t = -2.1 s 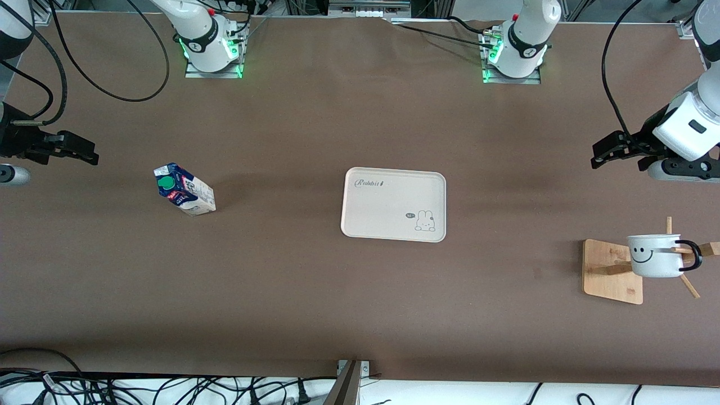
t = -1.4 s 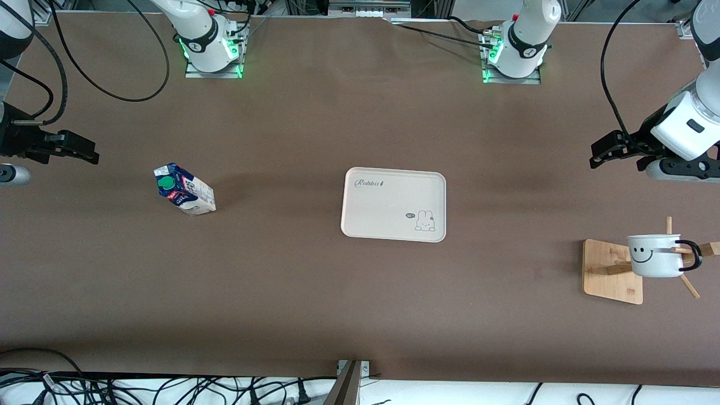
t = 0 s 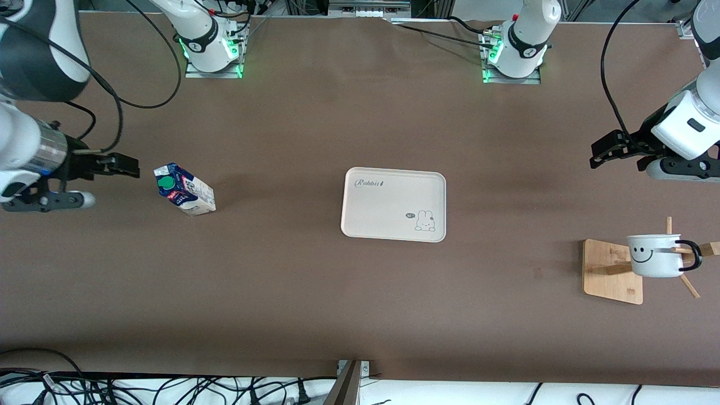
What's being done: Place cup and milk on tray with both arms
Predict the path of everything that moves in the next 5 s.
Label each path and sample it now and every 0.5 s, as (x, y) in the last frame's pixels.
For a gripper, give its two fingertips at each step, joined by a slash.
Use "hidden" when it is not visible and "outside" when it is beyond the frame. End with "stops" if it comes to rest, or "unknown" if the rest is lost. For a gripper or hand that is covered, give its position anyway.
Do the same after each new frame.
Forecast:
robot's left gripper: (592, 164)/(635, 167) (591, 164)/(634, 167) (592, 164)/(635, 167) (591, 164)/(635, 167) (591, 164)/(635, 167) (589, 164)/(632, 167) (584, 163)/(629, 167) (582, 162)/(627, 167) (577, 159)/(622, 164) (587, 160)/(632, 164) (593, 162)/(638, 165)
robot's right gripper: (94, 176)/(136, 174) (128, 193)/(166, 190) (142, 205)/(177, 201) (146, 203)/(181, 199) (148, 198)/(182, 194) (152, 198)/(186, 192) (154, 192)/(187, 186) (155, 186)/(188, 179) stops

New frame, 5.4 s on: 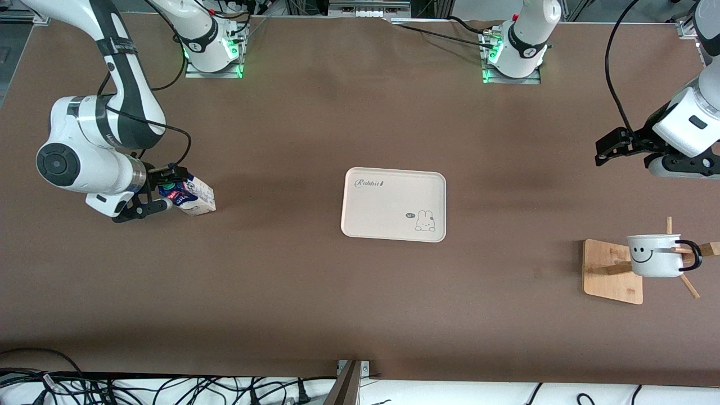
blue and white milk carton: (186, 189) (176, 190) (171, 192) (177, 189) (187, 185) (241, 175) (295, 170) (338, 174) (361, 179) (365, 184) (369, 185)
robot's left gripper: (598, 162)/(643, 164) (593, 158)/(637, 161) (595, 156)/(640, 158) (594, 155)/(639, 158) (593, 175)/(637, 178) (601, 186)/(642, 185) (605, 216)/(646, 215) (604, 221)/(643, 219) (603, 230)/(642, 228) (605, 238)/(643, 236) (615, 249)/(653, 246)
robot's right gripper: (153, 187)/(183, 179) (158, 185)/(171, 182) (155, 187)/(168, 184) (140, 179)/(153, 176) (167, 177)/(181, 176) (224, 163)/(238, 161) (281, 154)/(296, 154) (330, 157)/(344, 156) (353, 162)/(366, 161) (357, 172)/(370, 171) (362, 174)/(375, 173)

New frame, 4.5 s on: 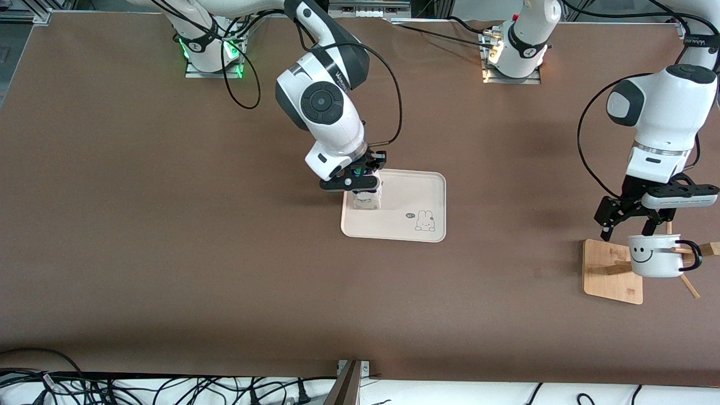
white smiley mug: (658, 255) (658, 255) (659, 256) (661, 259) (663, 262) (650, 264) (607, 267) (538, 250) (477, 230) (448, 210) (436, 205)
robot's left gripper: (606, 239)/(644, 237) (616, 250)/(653, 247) (625, 258)/(648, 257) (628, 260)/(641, 259) (633, 260)/(636, 260) (626, 265)/(630, 265) (587, 266)/(590, 266) (510, 237)/(513, 238) (461, 216)/(463, 217) (429, 201)/(431, 202) (420, 194)/(422, 195)
robot's right gripper: (357, 172)/(370, 171) (362, 174)/(375, 174) (360, 177)/(376, 176) (352, 176)/(384, 175) (345, 167)/(379, 167) (246, 160)/(288, 165) (158, 182)/(201, 189) (120, 184)/(160, 196) (84, 168)/(126, 180) (55, 170)/(101, 173) (56, 173)/(102, 175)

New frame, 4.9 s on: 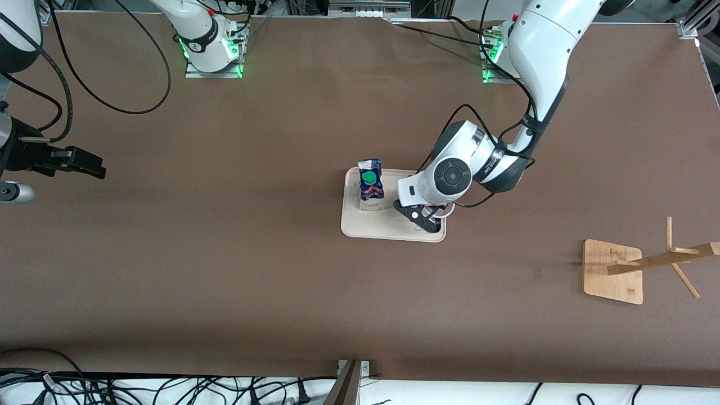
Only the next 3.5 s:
robot's left gripper: (420, 194)/(422, 196) (420, 194)/(421, 195) (411, 189)/(422, 196) (435, 188)/(465, 202) (528, 177)/(567, 186) (594, 170)/(638, 171) stops
robot's right gripper: (56, 172)/(102, 174) (69, 175)/(112, 182) (77, 177)/(122, 179) (66, 174)/(111, 177) (46, 171)/(92, 175) (37, 168)/(84, 171) stops

